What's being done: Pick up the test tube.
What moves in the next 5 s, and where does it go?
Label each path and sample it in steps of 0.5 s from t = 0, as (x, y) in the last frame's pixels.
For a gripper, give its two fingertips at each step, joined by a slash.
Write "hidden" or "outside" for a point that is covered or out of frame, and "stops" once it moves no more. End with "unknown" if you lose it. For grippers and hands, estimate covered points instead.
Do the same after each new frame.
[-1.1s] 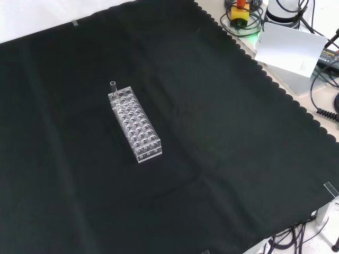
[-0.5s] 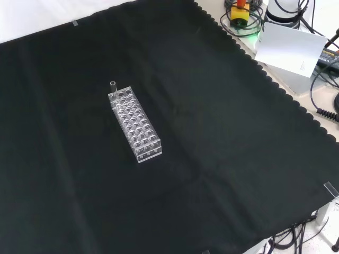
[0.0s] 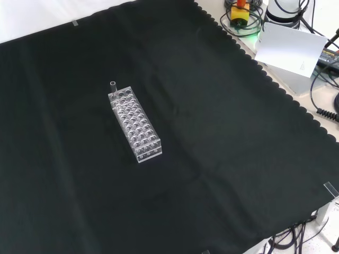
robot gripper: outside outside (103, 7)/(147, 13) (91, 30)/(132, 32) (82, 55)/(120, 55) (84, 71)/(120, 69) (90, 79)/(123, 75) (95, 87)/(126, 81) (100, 91)/(127, 85) (106, 91)/(124, 86) (111, 90)/(122, 87)

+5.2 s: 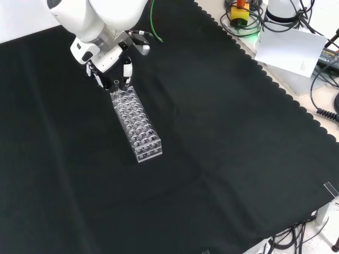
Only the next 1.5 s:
clear glass test tube: (119, 97) (115, 97) (114, 93) (108, 85)
robot gripper: (113, 90)/(121, 88) (109, 89)/(116, 87) (107, 86)/(115, 83) (104, 77)/(112, 75)

